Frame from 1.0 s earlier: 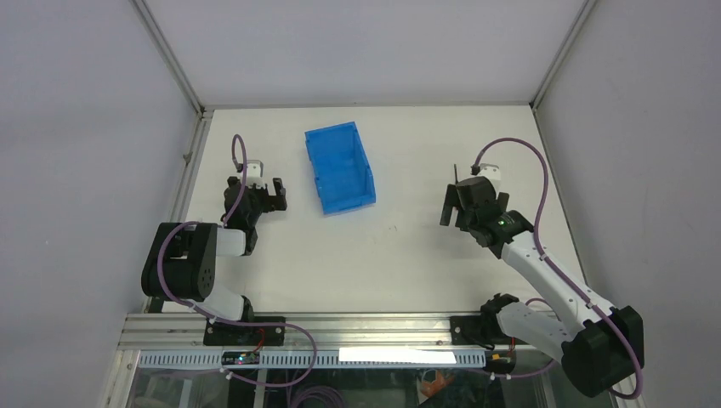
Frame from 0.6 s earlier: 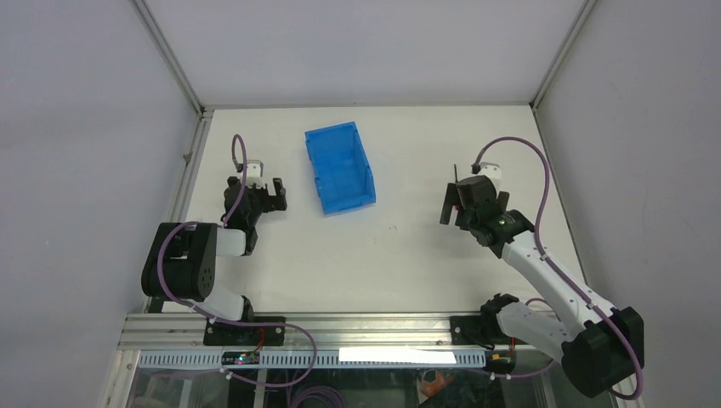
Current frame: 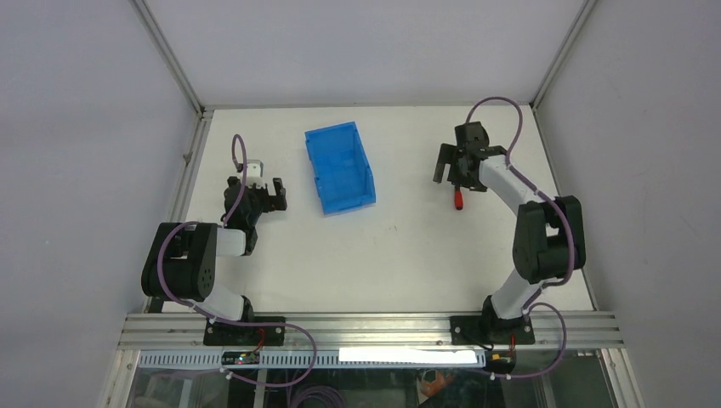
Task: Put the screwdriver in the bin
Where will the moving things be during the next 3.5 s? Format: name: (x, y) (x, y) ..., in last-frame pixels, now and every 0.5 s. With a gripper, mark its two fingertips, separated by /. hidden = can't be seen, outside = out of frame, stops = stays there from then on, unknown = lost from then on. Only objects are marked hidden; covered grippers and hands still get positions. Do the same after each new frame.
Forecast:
red-handled screwdriver: (457, 187) (453, 186) (461, 169) (400, 144) (357, 140) (344, 174) (351, 174) (353, 175)
robot's right gripper: (440, 180)/(470, 187) (448, 191)/(456, 193) (460, 175)/(461, 175) (424, 143)/(426, 143) (345, 147)/(347, 146) (342, 180)/(349, 178) (335, 166)/(354, 161) (436, 159)/(470, 160)

